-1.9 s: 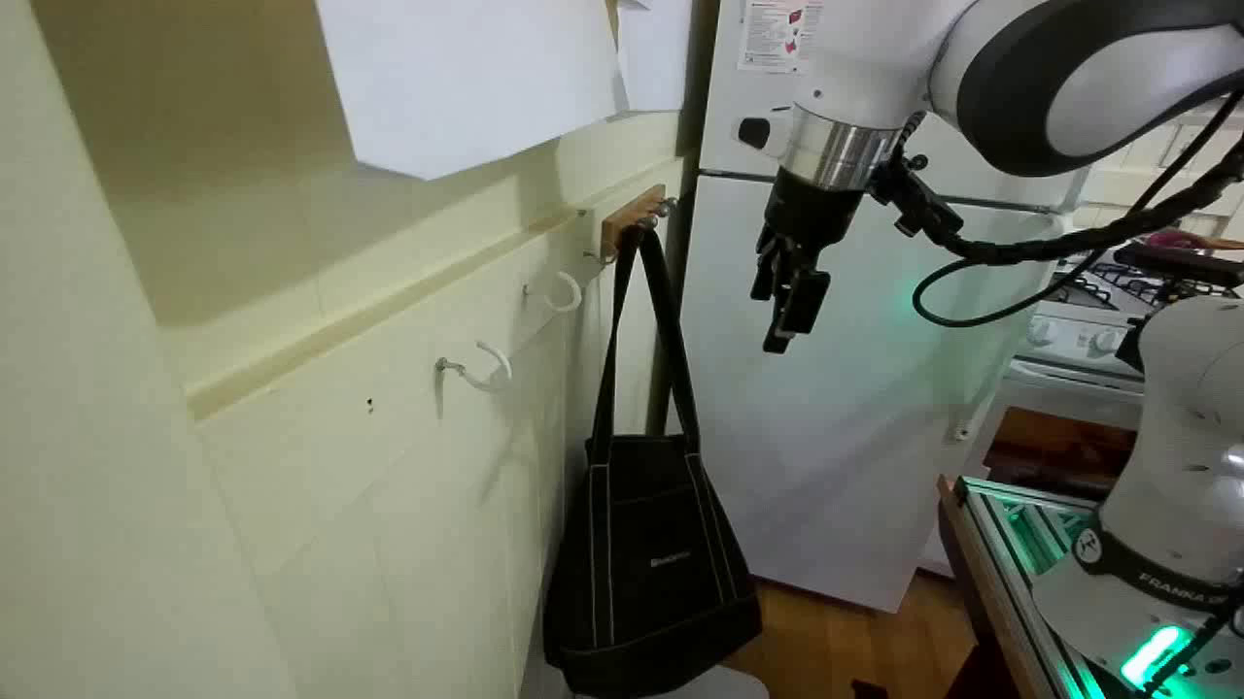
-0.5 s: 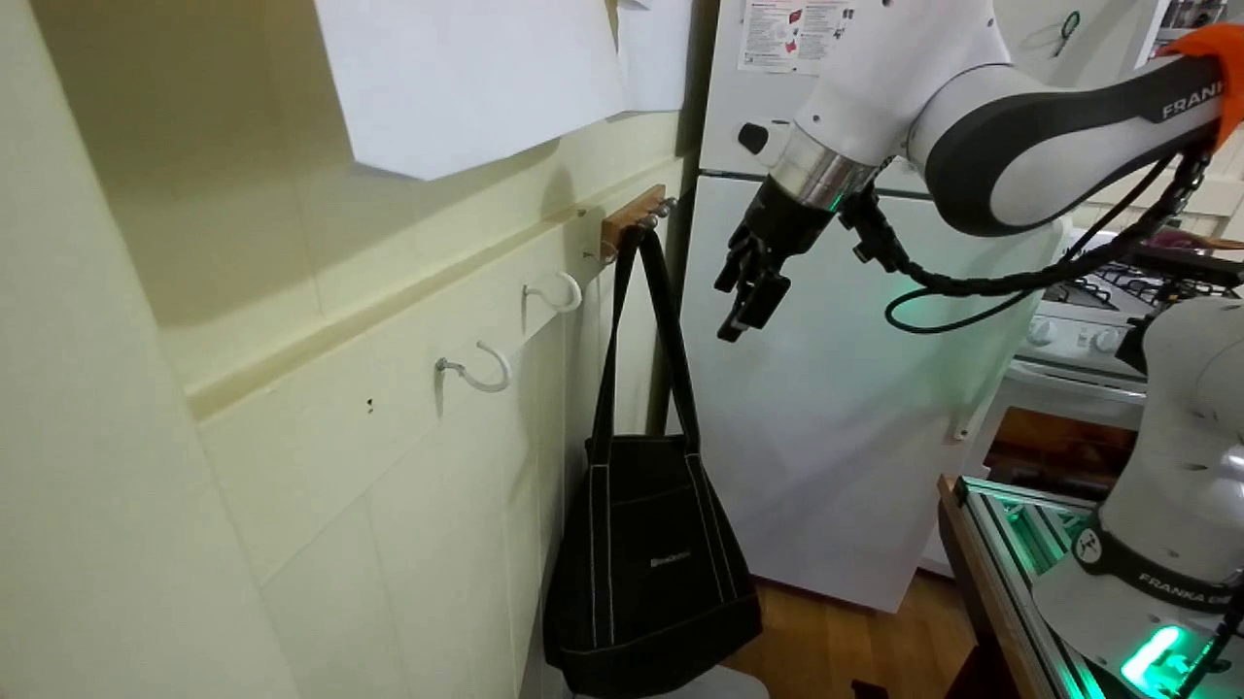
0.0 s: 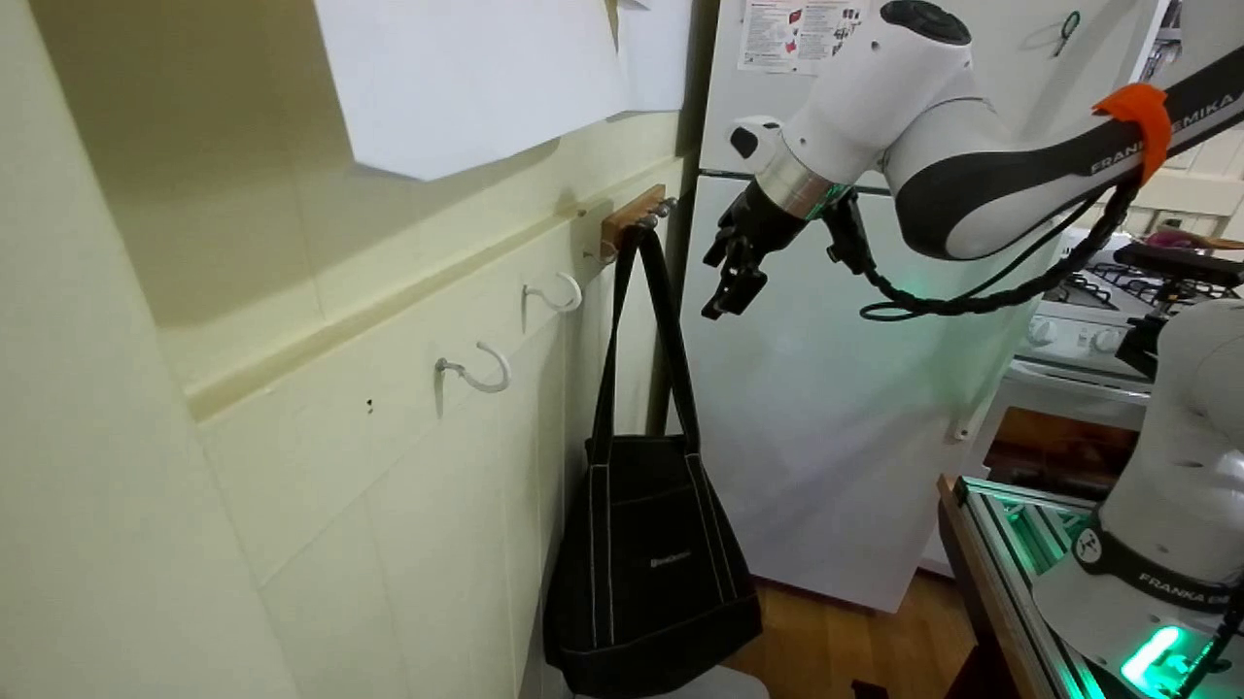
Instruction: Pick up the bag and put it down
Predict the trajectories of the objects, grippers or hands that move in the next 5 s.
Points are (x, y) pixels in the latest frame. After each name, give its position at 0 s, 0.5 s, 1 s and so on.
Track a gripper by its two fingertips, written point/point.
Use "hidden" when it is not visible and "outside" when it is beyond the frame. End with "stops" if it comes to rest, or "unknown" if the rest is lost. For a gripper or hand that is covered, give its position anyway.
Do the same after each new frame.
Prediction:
black tote bag: (647, 544) (647, 544) (647, 544) (647, 544) (647, 544) (647, 544) (647, 544) (650, 544) (668, 534) (678, 542) (678, 566)
gripper: (708, 265)/(708, 315) (707, 264)/(706, 314) (700, 259)/(694, 306) (686, 271)/(676, 314) (669, 280)/(658, 312) (652, 292)/(648, 300) (649, 294)/(647, 297) (655, 286)/(654, 289) (666, 262)/(664, 265) (679, 261)/(678, 264) (691, 294)/(691, 297)

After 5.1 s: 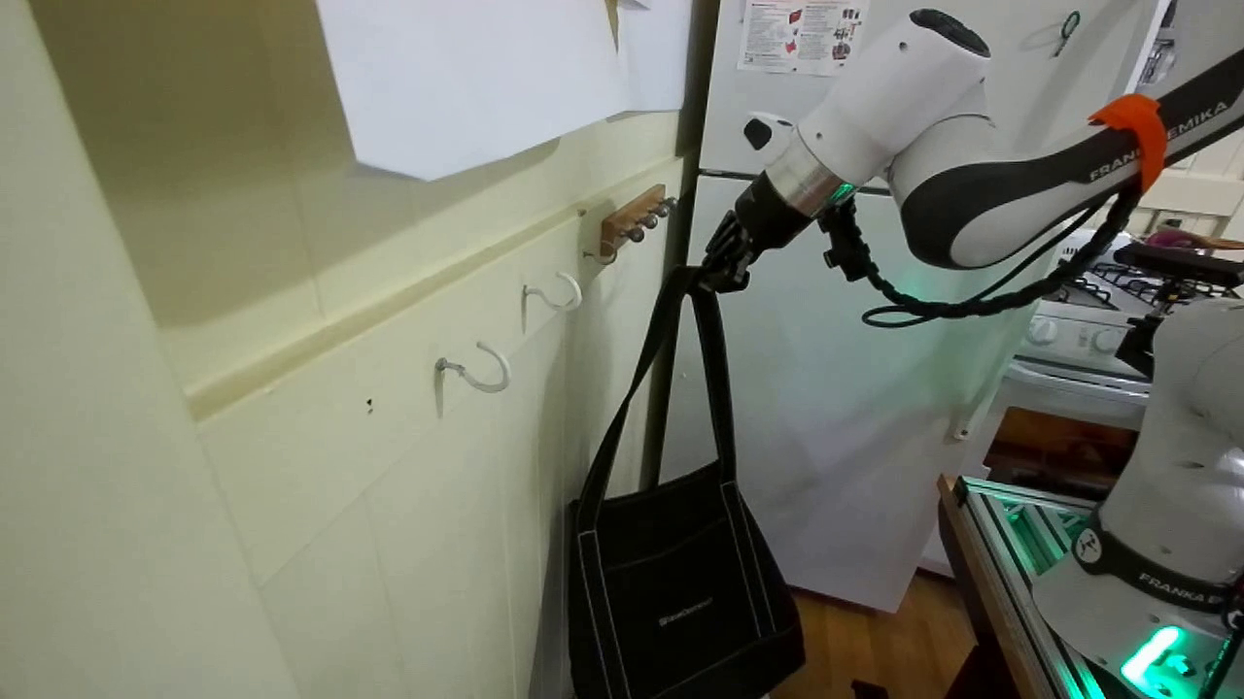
black tote bag: (678, 573) (683, 584) (683, 596) (676, 611) (669, 625) (665, 635) (682, 640) (713, 640) stops
gripper: (691, 291)/(691, 294) (694, 329)/(695, 333) (668, 360)/(669, 364) (655, 429)/(657, 434) (660, 425)/(663, 429) (659, 442)/(661, 446) (649, 428)/(669, 463) (643, 406)/(675, 463) (643, 381)/(666, 434) (666, 383)/(686, 431) (704, 393)/(728, 439)

